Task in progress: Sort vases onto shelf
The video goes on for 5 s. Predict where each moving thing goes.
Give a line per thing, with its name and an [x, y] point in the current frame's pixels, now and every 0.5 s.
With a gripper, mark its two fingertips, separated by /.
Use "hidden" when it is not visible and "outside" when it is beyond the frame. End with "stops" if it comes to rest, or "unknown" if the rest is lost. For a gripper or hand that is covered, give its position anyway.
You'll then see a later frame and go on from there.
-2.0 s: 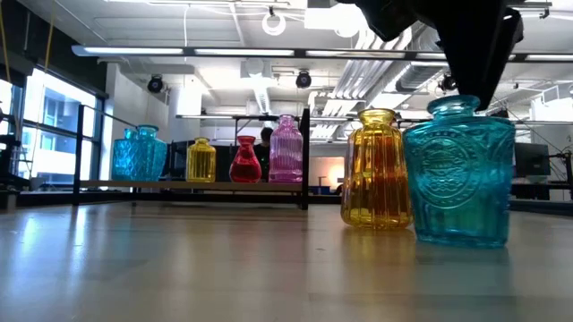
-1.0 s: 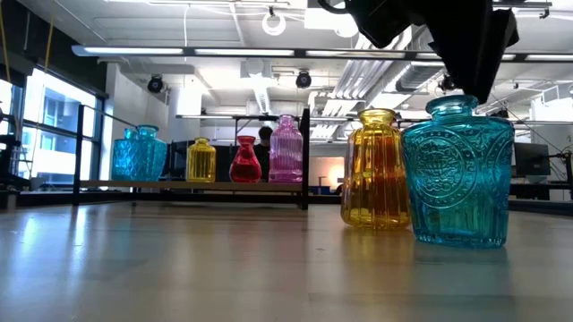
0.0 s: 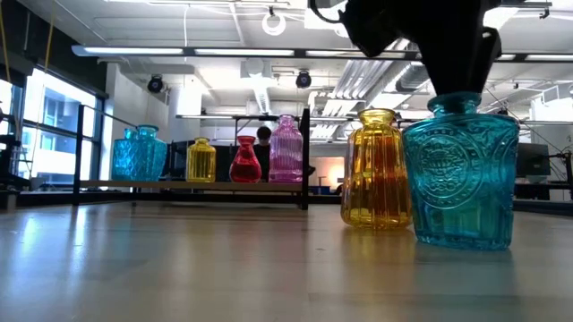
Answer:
teal embossed glass vase: [460, 174] [473, 174] [492, 171] [274, 38] [214, 33] [195, 76] [201, 120] [226, 138] [236, 143] stops
robot's left gripper: outside outside outside outside outside outside outside outside [171, 57]/[171, 57] [182, 95]/[182, 95] [172, 87]/[172, 87]
robot's right gripper: [456, 113]/[465, 123] [469, 121]/[476, 130] [488, 115]/[489, 116] [305, 12]/[305, 12] [238, 22]/[238, 22] [217, 93]/[217, 93] [219, 105]/[219, 105] [242, 120]/[242, 120] [249, 125]/[249, 125] [250, 125]/[251, 125] [254, 126]/[254, 127]

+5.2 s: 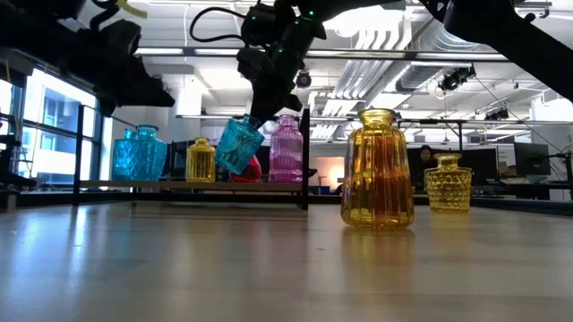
teal embossed glass vase: [240, 145] [241, 145] [242, 146] [242, 146] [241, 150] [238, 154] stops
robot's left gripper: [174, 103]/[174, 103] [195, 132]/[195, 132] [216, 152]/[216, 152] [224, 158]/[224, 158] [222, 160]/[222, 160] [225, 157]/[225, 157] [226, 157]/[226, 157] [226, 157]/[226, 157] [227, 154]/[227, 154] [228, 122]/[228, 122] [218, 78]/[218, 78]
robot's right gripper: [253, 126]/[253, 126] [252, 125]/[253, 126] [249, 124]/[250, 124] [249, 124]/[249, 124] [245, 131]/[246, 132] [241, 132]/[243, 133] [229, 124]/[232, 126] [228, 123]/[231, 125] [228, 123]/[231, 125] [225, 110]/[228, 113] [261, 26]/[263, 29]

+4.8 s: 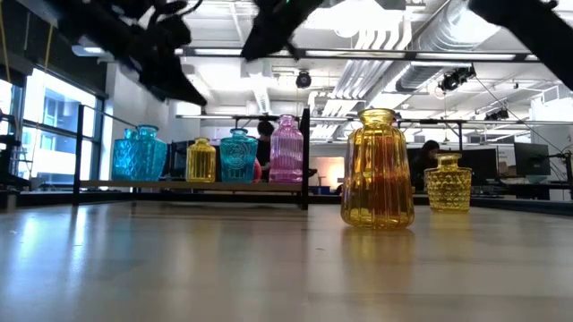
teal embossed glass vase: [238, 157] [238, 157] [238, 157] [238, 157] [238, 157] [232, 157] [222, 157] [193, 157] [162, 156] [135, 155] [122, 154]
robot's left gripper: [205, 106]/[205, 106] [227, 86]/[226, 86] [231, 105]/[224, 101] [238, 119]/[232, 115] [238, 131]/[233, 130] [235, 136]/[230, 134] [220, 142]/[217, 141] [194, 138]/[194, 137] [161, 134]/[161, 133] [131, 134]/[130, 133] [120, 130]/[120, 129]
robot's right gripper: [240, 59]/[243, 62] [292, 28]/[295, 31] [304, 31]/[306, 33] [304, 29]/[307, 31] [304, 29]/[307, 31] [304, 29]/[306, 31] [303, 28]/[306, 31] [303, 29]/[306, 31] [303, 29]/[306, 31] [303, 28]/[306, 30] [296, 23]/[299, 25]

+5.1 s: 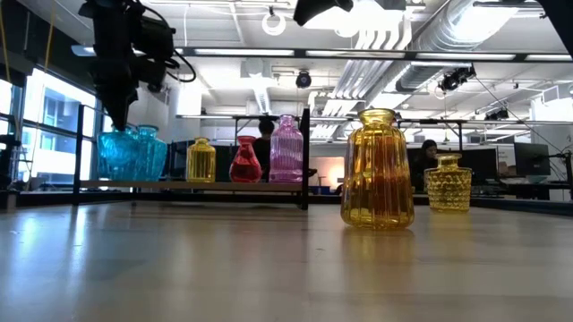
robot's left gripper: [121, 130]/[120, 129] [117, 130]/[116, 130] [113, 134]/[112, 134] [113, 134]/[111, 132] [113, 131]/[111, 128] [112, 126]/[111, 124] [166, 61]/[168, 55] outside [303, 26]/[303, 10] [360, 51]/[363, 34] [358, 65]/[363, 50]
robot's right gripper: [295, 21]/[298, 24] [294, 19]/[297, 22] [294, 19]/[297, 22] [294, 19]/[297, 22] [294, 19]/[297, 22] [293, 18]/[296, 21] [291, 17]/[294, 20] [295, 22]/[298, 24] [349, 52]/[352, 52] [366, 25]/[369, 26] [401, 35]/[403, 37]

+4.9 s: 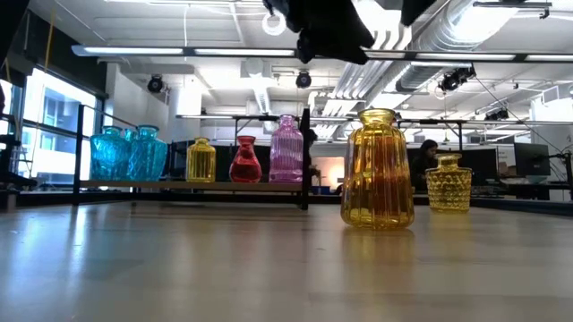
tapered ribbed yellow vase: [377, 172] [377, 172] [377, 172] [376, 171] [374, 171] [377, 170] [379, 170] [335, 142] [279, 106] [247, 119] [215, 131]
robot's left gripper: [365, 60]/[369, 45] [362, 68]/[372, 52] [360, 106]/[368, 91] [362, 116]/[371, 103] [355, 131]/[363, 118] [370, 145]/[382, 129] [375, 134]/[378, 131] [337, 128]/[338, 127] [286, 73]/[286, 72] [201, 66]/[202, 65] [200, 95]/[201, 94]
robot's right gripper: [400, 25]/[403, 26] [411, 46]/[412, 47] [411, 20]/[412, 22] [411, 19]/[413, 21] [411, 19]/[413, 21] [412, 18]/[413, 21] [420, 10]/[421, 12] [426, 3]/[427, 6] stops

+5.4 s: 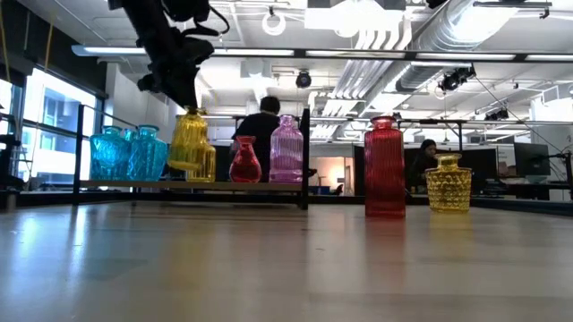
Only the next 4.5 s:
tapered ribbed yellow vase: [189, 140] [194, 144] [193, 148] [195, 152] stops
robot's left gripper: [194, 113]/[195, 112] [197, 120]/[198, 120] [197, 123]/[198, 123] [196, 125]/[199, 124] [193, 127]/[198, 125] [188, 128]/[194, 126] [187, 127]/[193, 126] [193, 122]/[199, 121] [199, 86]/[201, 84] [196, 106]/[196, 106]

